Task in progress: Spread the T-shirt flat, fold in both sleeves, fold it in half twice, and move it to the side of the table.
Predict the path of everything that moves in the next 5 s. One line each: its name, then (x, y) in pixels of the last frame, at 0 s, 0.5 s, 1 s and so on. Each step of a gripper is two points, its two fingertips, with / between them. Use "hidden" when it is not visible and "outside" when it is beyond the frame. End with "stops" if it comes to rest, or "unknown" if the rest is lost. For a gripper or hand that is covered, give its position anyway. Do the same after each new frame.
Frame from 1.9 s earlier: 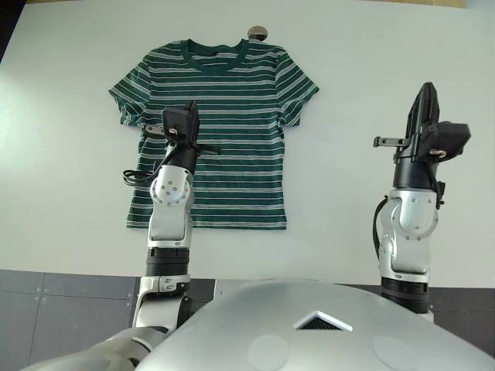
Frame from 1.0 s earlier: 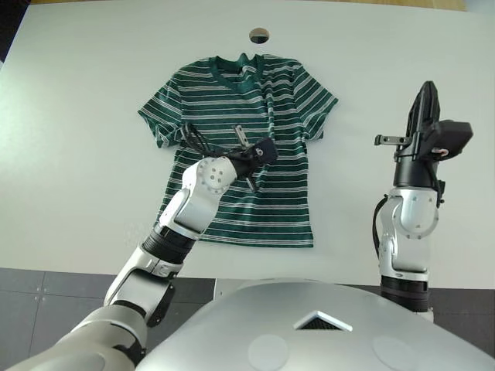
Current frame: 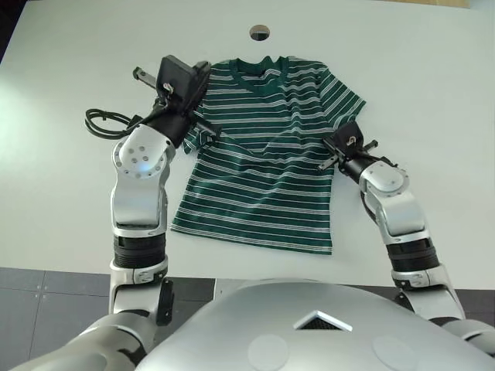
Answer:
green striped T-shirt: (265, 154) (289, 150) (308, 148) (313, 169) (313, 172) (314, 172) (316, 173) stops
left gripper: (205, 62)/(209, 64) (205, 64)/(209, 66) (206, 68)/(210, 69) (201, 104)/(209, 104) (198, 111)/(210, 112) (215, 122)/(220, 125) (233, 116)/(237, 120) (258, 110)/(262, 113) (290, 117)/(294, 120) (293, 101)/(315, 109) (282, 52)/(307, 68)
right gripper: (323, 140)/(326, 137) (324, 159)/(325, 156) (317, 187)/(318, 183) (319, 219)/(319, 215) (330, 171)/(331, 167) (372, 103)/(375, 99) (389, 87)/(393, 83) (394, 104)/(399, 100) (404, 118)/(413, 112) (398, 122)/(418, 117) (408, 124)/(426, 120)

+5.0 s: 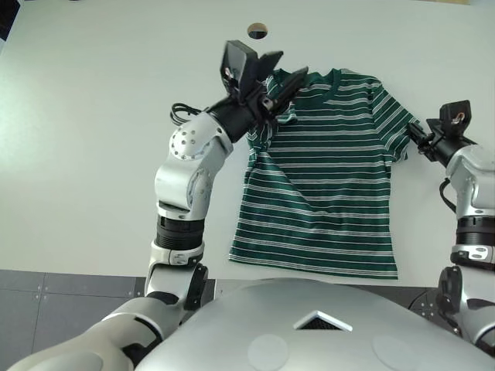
green striped T-shirt: (319, 175) (319, 175) (316, 177) (314, 179) (314, 180) (314, 180) (314, 180) (314, 180) (313, 180) (312, 180) (302, 182)
left gripper: (282, 52)/(307, 68) (241, 31)/(254, 36) (227, 42)/(236, 45) (220, 50)/(225, 52) (227, 63)/(231, 66) (220, 196)/(223, 179) (220, 224)/(227, 195) (250, 231)/(257, 202) (249, 240)/(256, 224) (257, 243)/(258, 239) (241, 247)/(242, 241)
right gripper: (408, 124)/(426, 120) (406, 125)/(413, 121) (373, 117)/(378, 114) (340, 115)/(343, 111) (340, 111)/(358, 90) (408, 183)/(408, 204) (389, 220)/(394, 239) (371, 234)/(379, 249) (365, 245)/(367, 248) (360, 244)/(363, 247) (359, 242)/(362, 247)

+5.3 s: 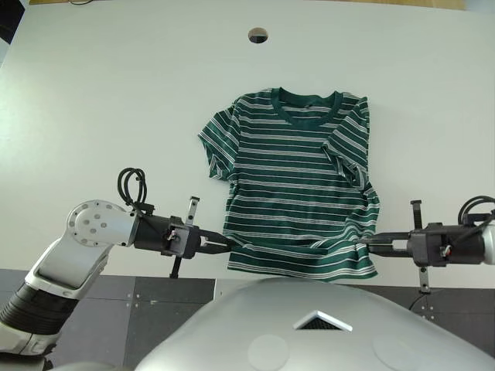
green striped T-shirt: (296, 184) (297, 161) (297, 143) (295, 143) (295, 143) (295, 143) (298, 144) (290, 163) (288, 167) stops
left gripper: (231, 250)/(232, 242) (234, 169)/(236, 168) (235, 98)/(241, 105) (234, 91)/(243, 102) (256, 115)/(260, 125) (289, 169)/(290, 172) (273, 175)/(274, 178) (247, 162)/(247, 165) (241, 127)/(244, 136) (230, 190)/(232, 177) (235, 214)/(237, 195)
right gripper: (358, 240)/(361, 247) (365, 176)/(367, 176) (368, 116)/(372, 109) (353, 100)/(361, 91) (338, 114)/(341, 108) (343, 126)/(344, 122) (367, 136)/(368, 133) (344, 221)/(345, 218) (351, 173)/(349, 180) (365, 174)/(371, 189) (358, 177)/(366, 194)

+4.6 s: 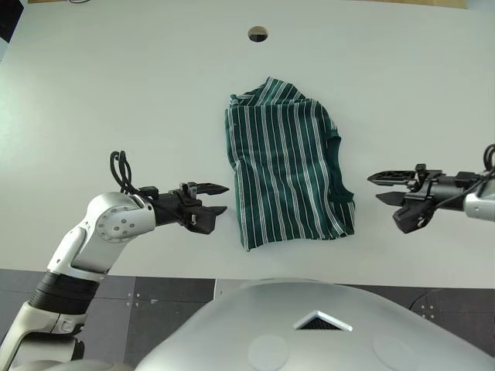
green striped T-shirt: (288, 167) (288, 167) (288, 167) (288, 167) (286, 173) (283, 182) (280, 171) (277, 158) (277, 150) stops
left gripper: (227, 208)/(229, 189) (237, 215)/(239, 196) (246, 222)/(249, 203) (249, 218)/(251, 212) (247, 221)/(248, 219) (244, 226)/(245, 225) (235, 189)/(235, 182) (233, 159)/(233, 151) (225, 120)/(229, 117) (207, 83)/(214, 84) (200, 66)/(207, 67)
right gripper: (367, 179)/(376, 196) (355, 177)/(364, 194) (343, 175)/(351, 192) (337, 191)/(345, 205) (328, 213)/(334, 221) (317, 235)/(320, 238) (328, 186)/(330, 196) (326, 149)/(327, 159) (327, 128)/(337, 125) (295, 115)/(308, 103) (267, 129)/(272, 121)

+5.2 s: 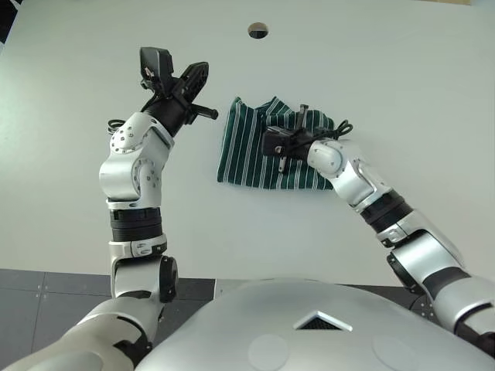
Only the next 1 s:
green striped T-shirt: (278, 147) (365, 142) (412, 149)
right gripper: (264, 141)/(265, 137) (347, 153)/(348, 148) (393, 132)/(405, 107)

